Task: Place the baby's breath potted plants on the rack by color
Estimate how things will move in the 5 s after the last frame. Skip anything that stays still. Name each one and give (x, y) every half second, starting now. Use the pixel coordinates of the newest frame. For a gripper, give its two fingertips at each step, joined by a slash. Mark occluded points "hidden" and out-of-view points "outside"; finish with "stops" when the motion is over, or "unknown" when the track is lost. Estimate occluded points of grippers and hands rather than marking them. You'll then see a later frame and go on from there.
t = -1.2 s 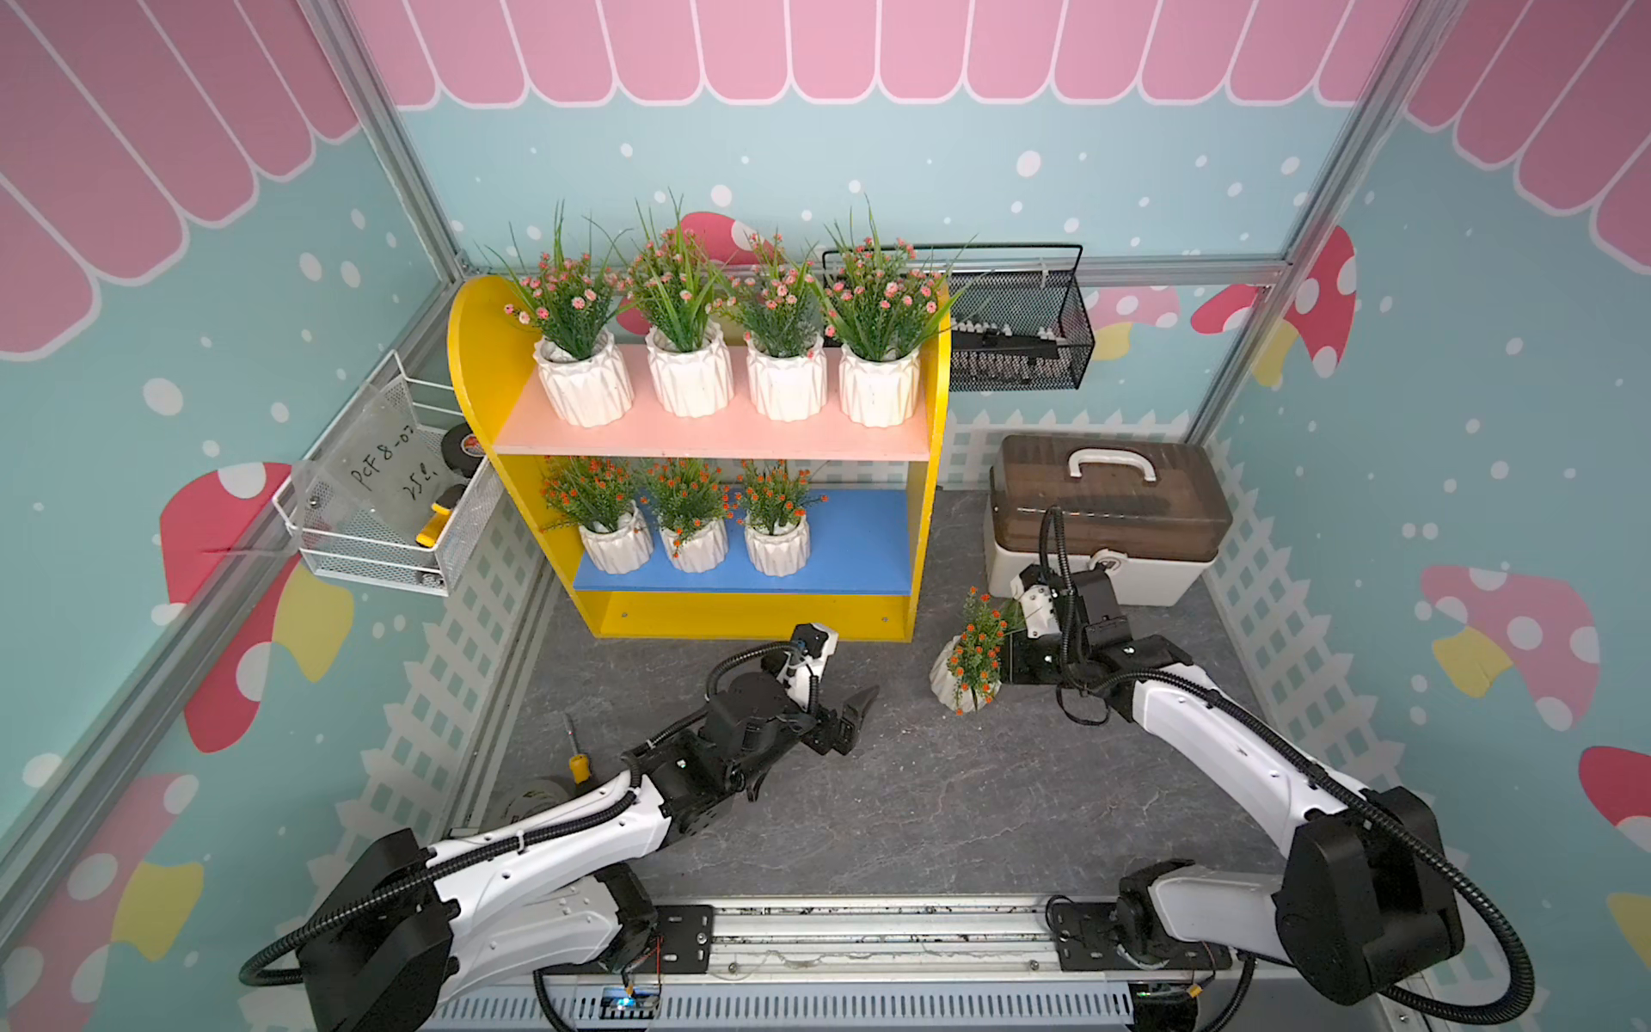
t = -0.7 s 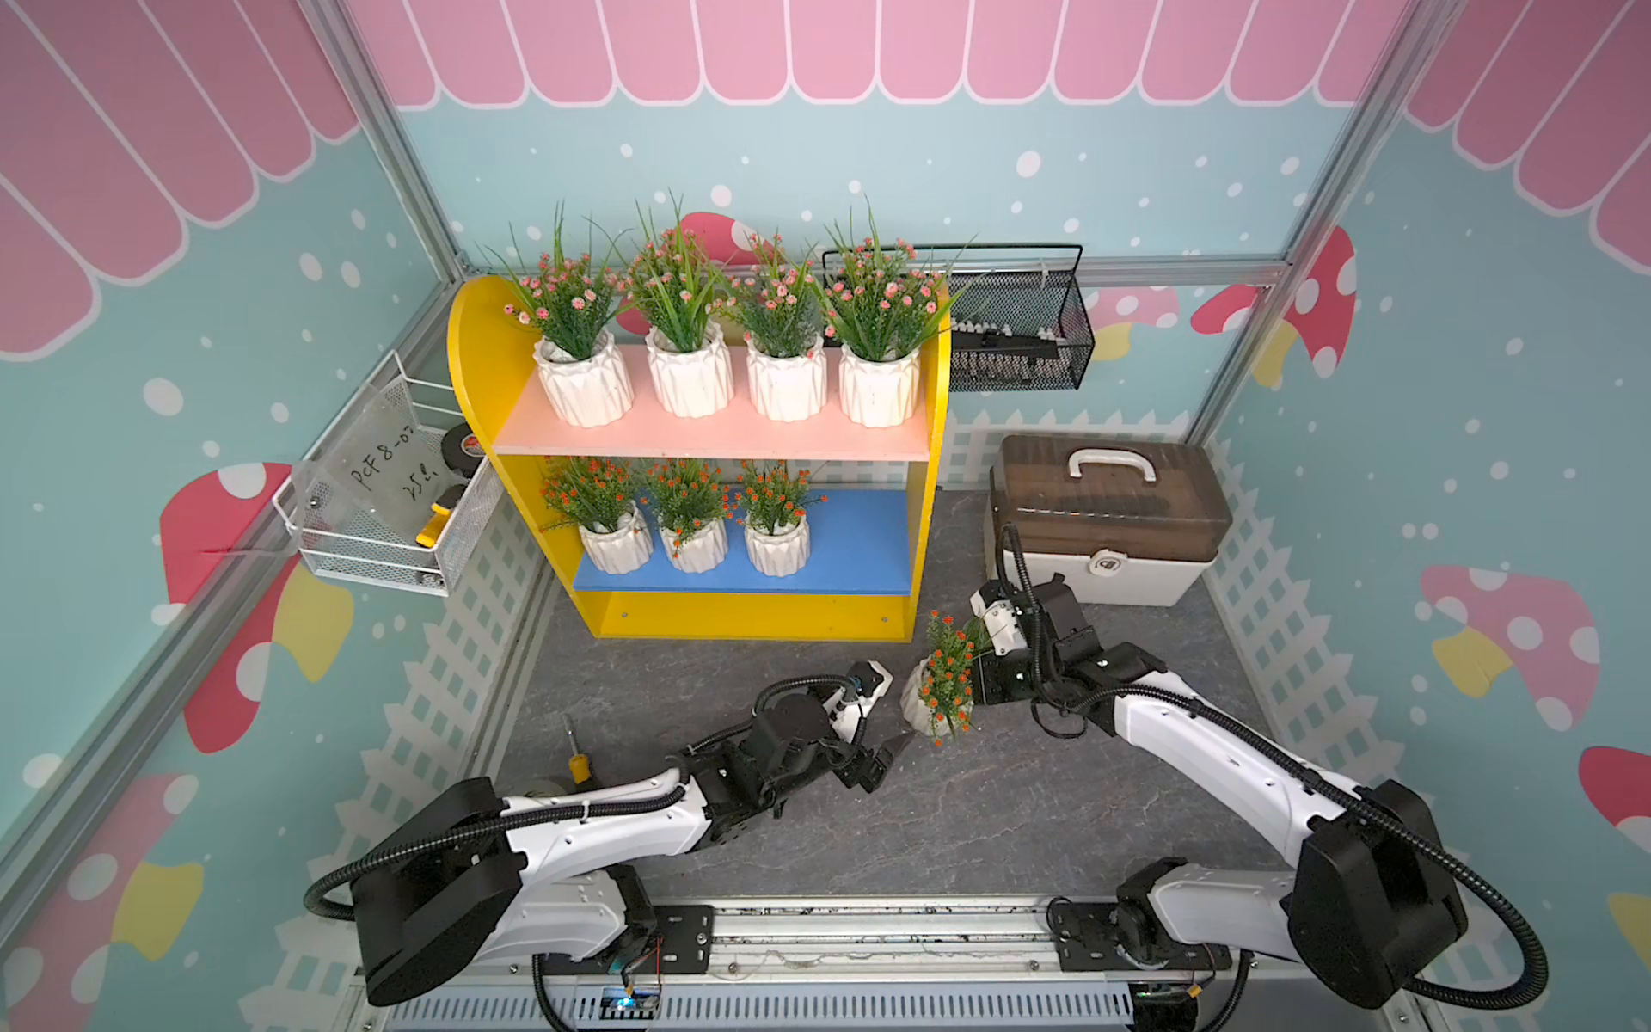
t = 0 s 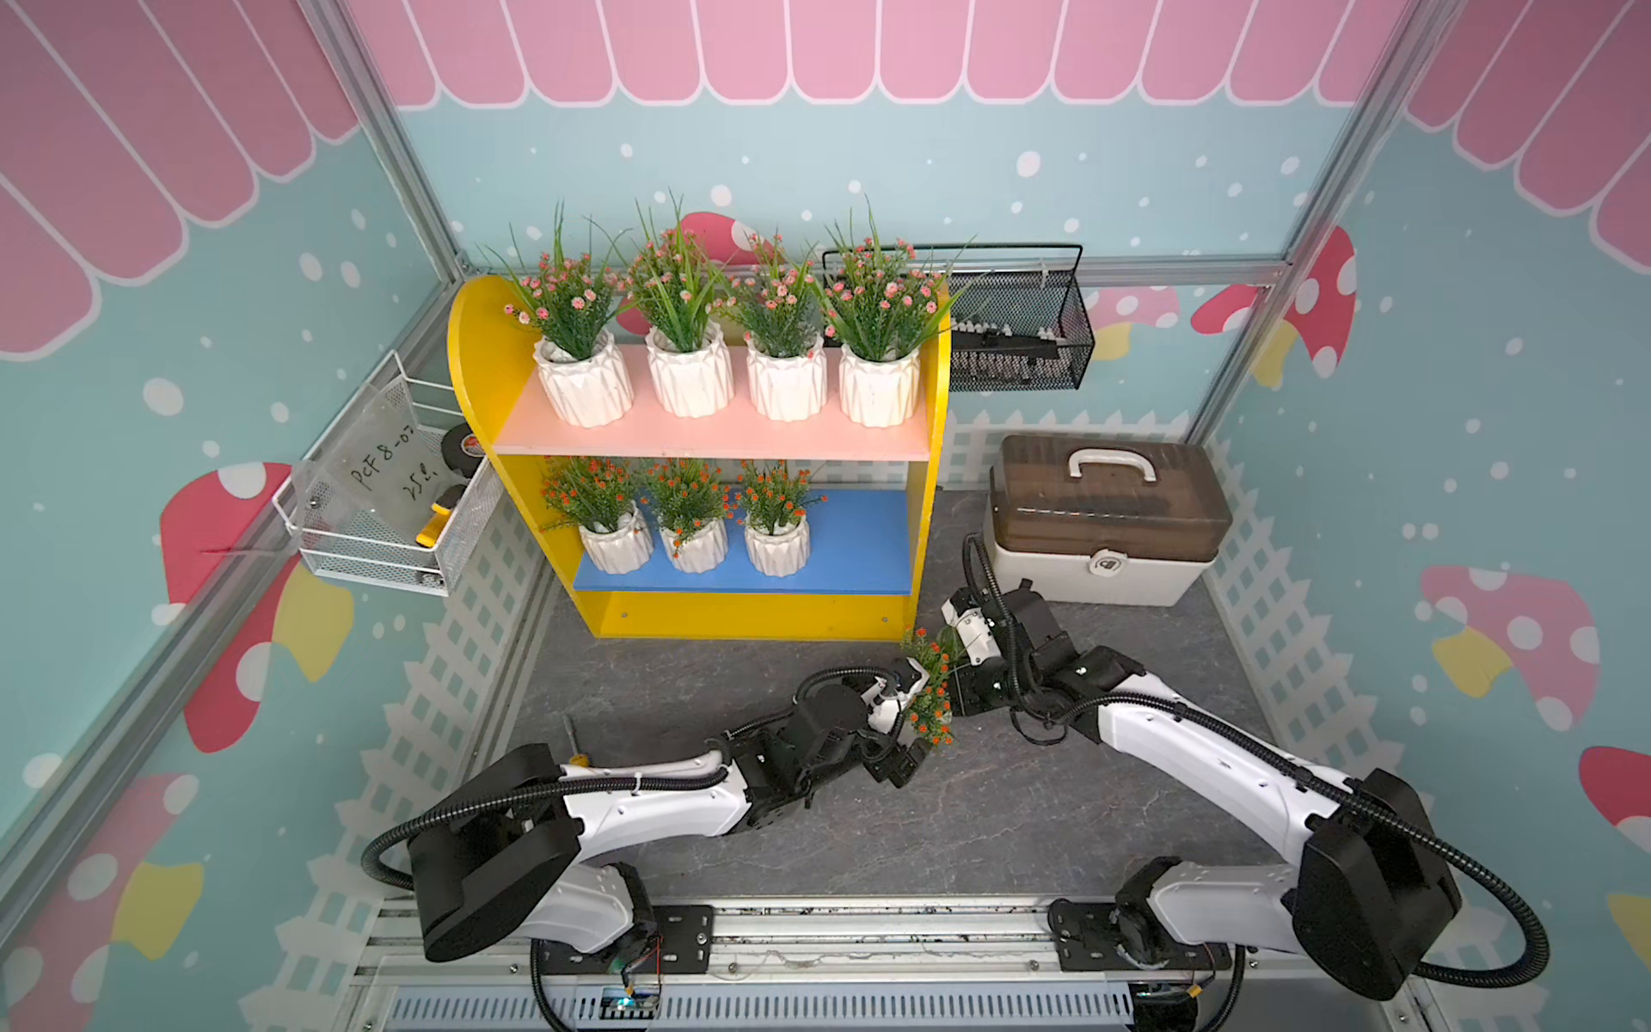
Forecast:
orange-flowered plant in white pot: (918, 691) (918, 691) (918, 691) (901, 683) (870, 658) (846, 598) (857, 548) (869, 526) stops
robot's left gripper: (895, 683)/(941, 734) (905, 675)/(951, 724) (908, 675)/(948, 718) (887, 687)/(926, 728) (838, 651)/(884, 684) (818, 587)/(870, 611) (828, 550)/(880, 569) (840, 529)/(891, 545) (844, 513)/(894, 528) stops
robot's right gripper: (937, 683)/(940, 682) (935, 685)/(938, 684) (936, 683)/(939, 682) (935, 667)/(948, 664) (984, 674)/(999, 673) (986, 685)/(1001, 684) (993, 688)/(1008, 687) (996, 698)/(1011, 697) stops

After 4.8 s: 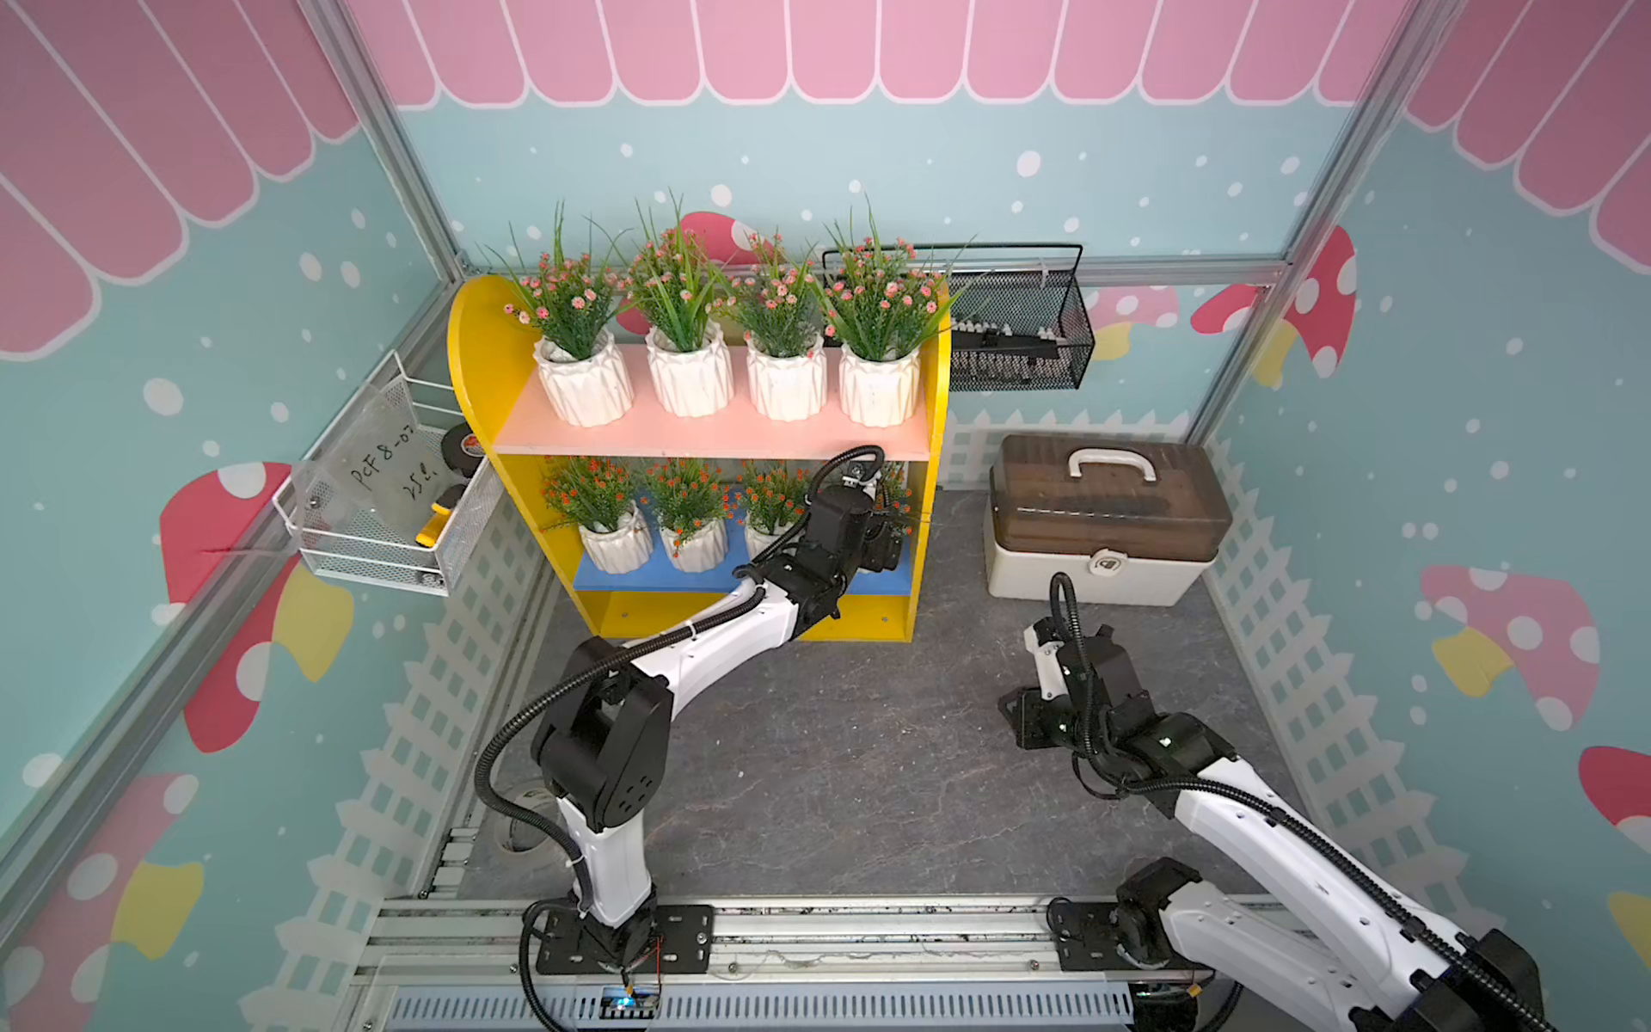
robot's left gripper: (839, 504)/(896, 519) (830, 502)/(891, 518) (830, 530)/(892, 551) (801, 585)/(867, 605) (760, 623)/(829, 636) (712, 556)/(792, 566) (599, 583)/(673, 568) (608, 633)/(673, 617) (629, 625)/(692, 617) stops
robot's right gripper: (1000, 703)/(1016, 702) (1000, 704)/(1016, 703) (999, 706)/(1015, 705) (1000, 699)/(1013, 698) (1008, 668)/(1050, 669) (1048, 622)/(1112, 636) (1102, 617)/(1171, 640) (1101, 637)/(1170, 652) (1082, 626)/(1149, 633) (1067, 619)/(1132, 621) (1065, 626)/(1130, 626)

